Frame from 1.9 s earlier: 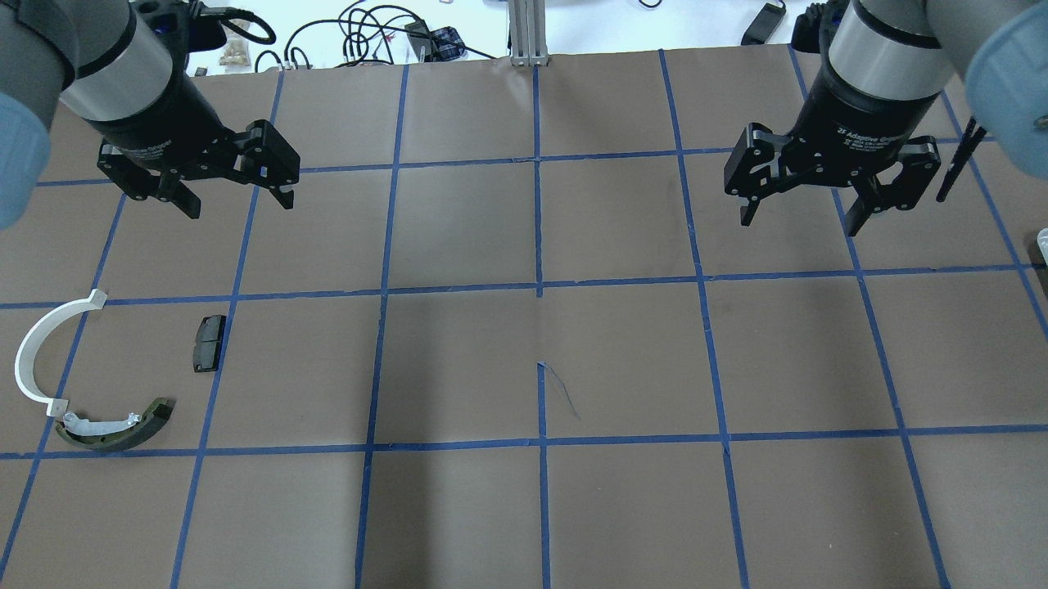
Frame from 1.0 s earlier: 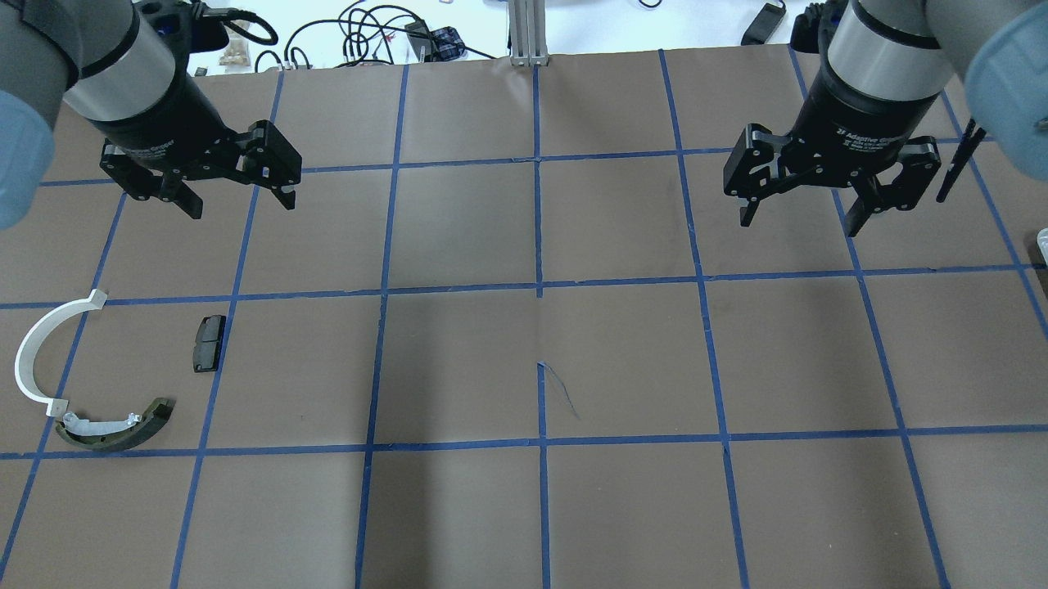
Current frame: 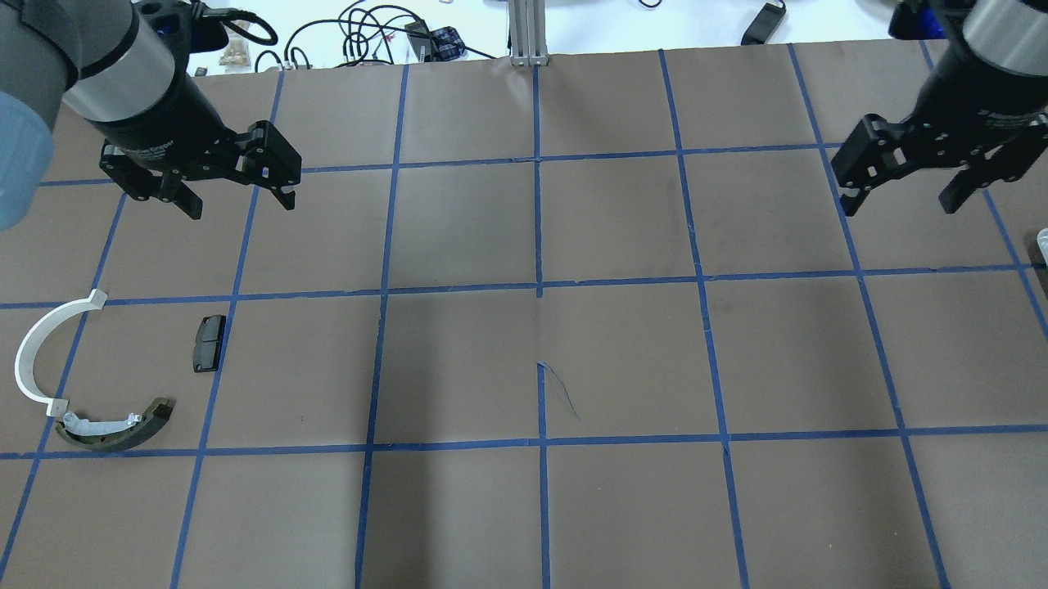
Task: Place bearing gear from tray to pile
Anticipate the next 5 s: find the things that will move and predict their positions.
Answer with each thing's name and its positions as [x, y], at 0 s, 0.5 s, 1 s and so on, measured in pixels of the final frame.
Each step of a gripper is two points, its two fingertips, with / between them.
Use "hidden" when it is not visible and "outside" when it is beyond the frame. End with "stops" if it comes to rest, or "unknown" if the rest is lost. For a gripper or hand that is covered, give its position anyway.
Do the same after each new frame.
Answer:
robot's right gripper: [848, 210]/[942, 207] [999, 225]/outside outside outside outside outside outside outside outside outside outside

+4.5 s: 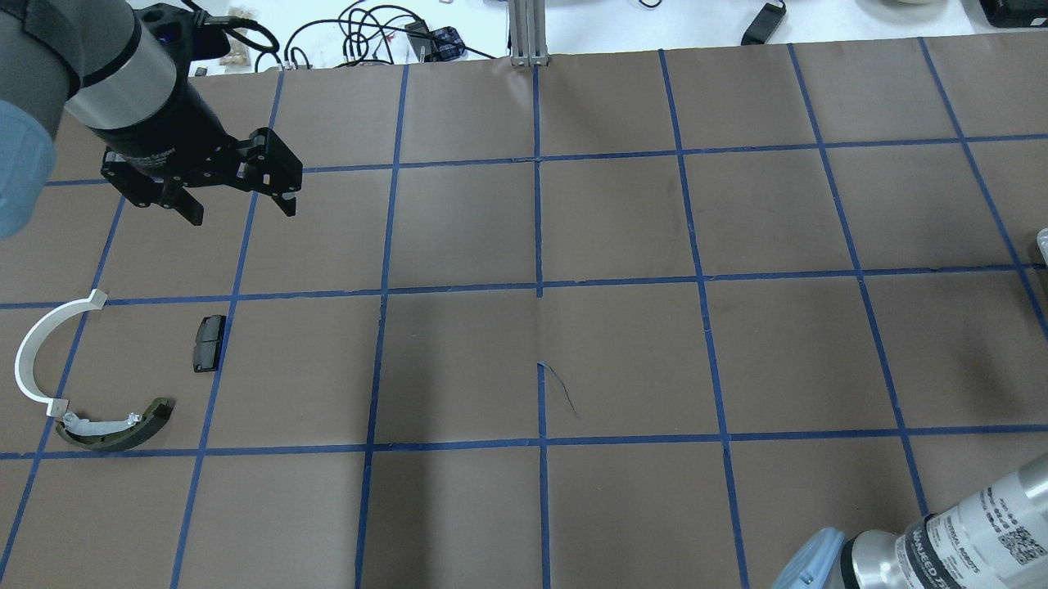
small black bearing gear: hidden hidden hidden [986, 200] [790, 203] [649, 242] [574, 288] [529, 324] [515, 336] stops
robot's left gripper: [205, 218]/[290, 209] [204, 218]/[289, 209] [202, 217]/[288, 208] [199, 224]/[286, 216] [190, 237]/[279, 226] [208, 220]/[292, 207] [230, 233]/[309, 229] [258, 282]/[328, 284] [277, 333]/[342, 334] [317, 334]/[378, 333] [386, 327]/[444, 323]
robot's right gripper: outside outside outside [990, 199]/[994, 185] [783, 192]/[795, 182] [636, 246]/[652, 241] [561, 297]/[577, 293] [525, 325]/[540, 321] [502, 327]/[531, 320] [530, 284]/[590, 273] [694, 215]/[760, 211]

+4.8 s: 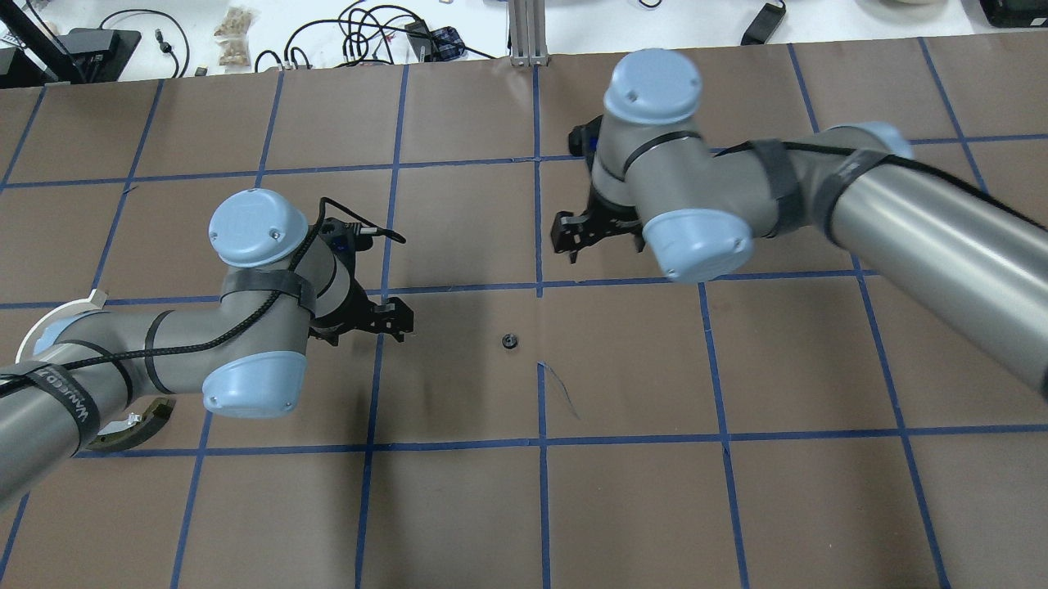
small black bearing gear: [509, 340] [509, 340] [509, 340] [509, 340] [509, 340] [509, 340] hidden hidden [257, 268] [144, 308] [150, 323]
robot's left gripper: [351, 338]/[410, 334] [433, 313]/[491, 308] [470, 320]/[527, 317] [473, 334]/[529, 332] [475, 338]/[532, 336] [481, 343]/[521, 342] [487, 335]/[504, 334] [403, 274]/[419, 274] [246, 263]/[262, 264] [138, 304]/[153, 306] [123, 317]/[155, 321]
robot's right gripper: [609, 242]/[671, 233] [772, 200]/[842, 204] [937, 203]/[1013, 223] outside outside outside outside outside outside outside outside

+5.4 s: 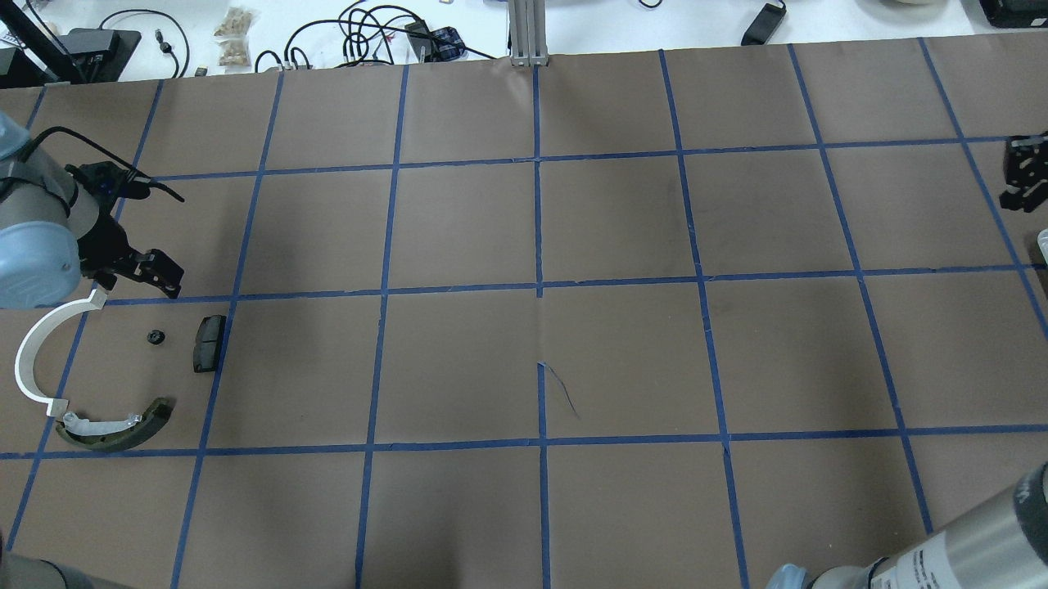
small black bearing gear: [1010, 205] [855, 201] [681, 237] [583, 280] [539, 313] [504, 339] stops
robot's left gripper: [114, 285]/[174, 292] [169, 207]/[243, 206] [245, 165]/[328, 164] [244, 175]/[330, 171] [241, 202]/[327, 199] [242, 203]/[327, 200] [246, 204]/[331, 201] [304, 212]/[381, 210] [416, 263]/[482, 256] [456, 317]/[515, 310] [466, 344]/[523, 338]
robot's right gripper: [1012, 203]/[1030, 206] [836, 200]/[854, 205] [662, 230]/[678, 237] [571, 281]/[585, 289] [518, 319]/[531, 327] [496, 330]/[518, 343] [540, 270]/[598, 295] [639, 233]/[709, 248] [715, 195]/[799, 203] [741, 192]/[830, 196] [742, 216]/[829, 218]

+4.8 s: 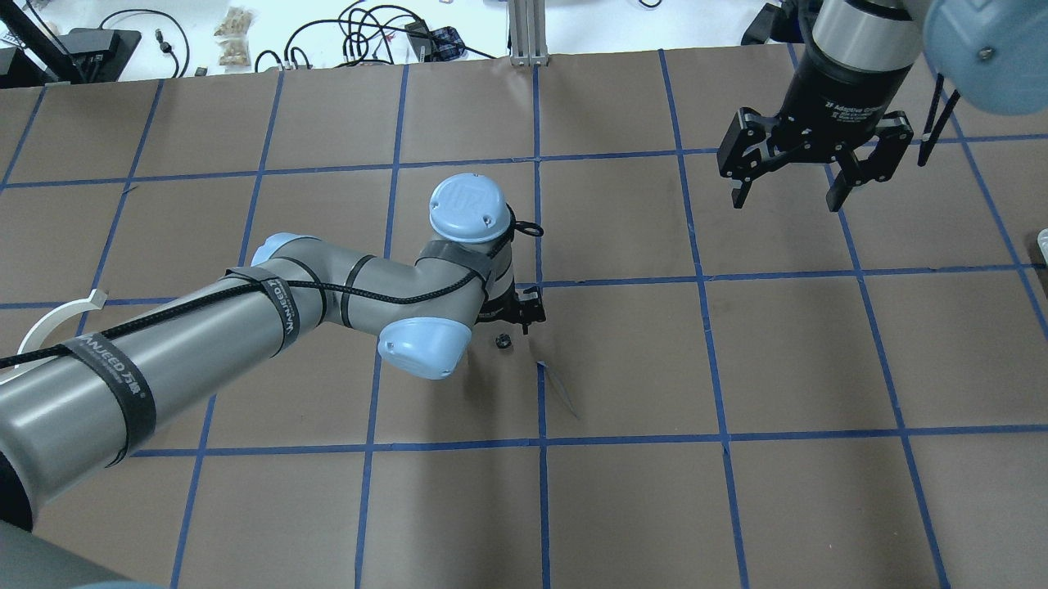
small black bearing gear: [503, 340] [503, 340] [503, 340] [499, 340] [465, 295] [351, 267] [252, 265] [172, 283] [132, 295] [118, 305] [121, 315]
robot's left gripper: [463, 334]/[521, 328] [467, 346]/[523, 340] [478, 340]/[519, 336] [490, 341]/[505, 340] [464, 297]/[479, 295] [343, 258]/[359, 256] [235, 260]/[251, 260] [153, 279]/[167, 279] [116, 297]/[130, 298] [108, 305]/[122, 306] [110, 309]/[124, 310]
robot's right gripper: [739, 203]/[827, 206] [754, 212]/[842, 211] [758, 206]/[846, 203] [758, 200]/[847, 198] [760, 199]/[848, 197] [757, 193]/[845, 191] [759, 189]/[847, 186] [758, 185]/[847, 183] [740, 184]/[827, 186] stops

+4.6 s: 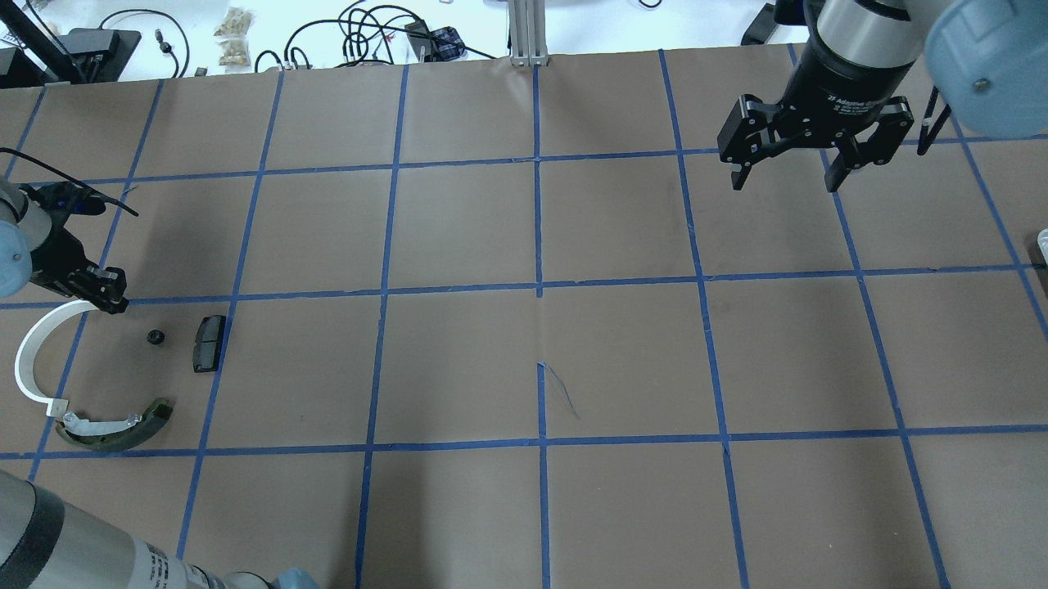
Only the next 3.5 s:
small black bearing gear: [115, 308] [123, 317] [131, 327] [139, 337] stops
robot's left gripper: [108, 306]/[122, 307] [112, 312]/[125, 313] [117, 325]/[139, 325] [78, 291]/[133, 291] [104, 215]/[173, 209] [174, 157]/[254, 150] [207, 163]/[291, 157] [210, 190]/[295, 179]

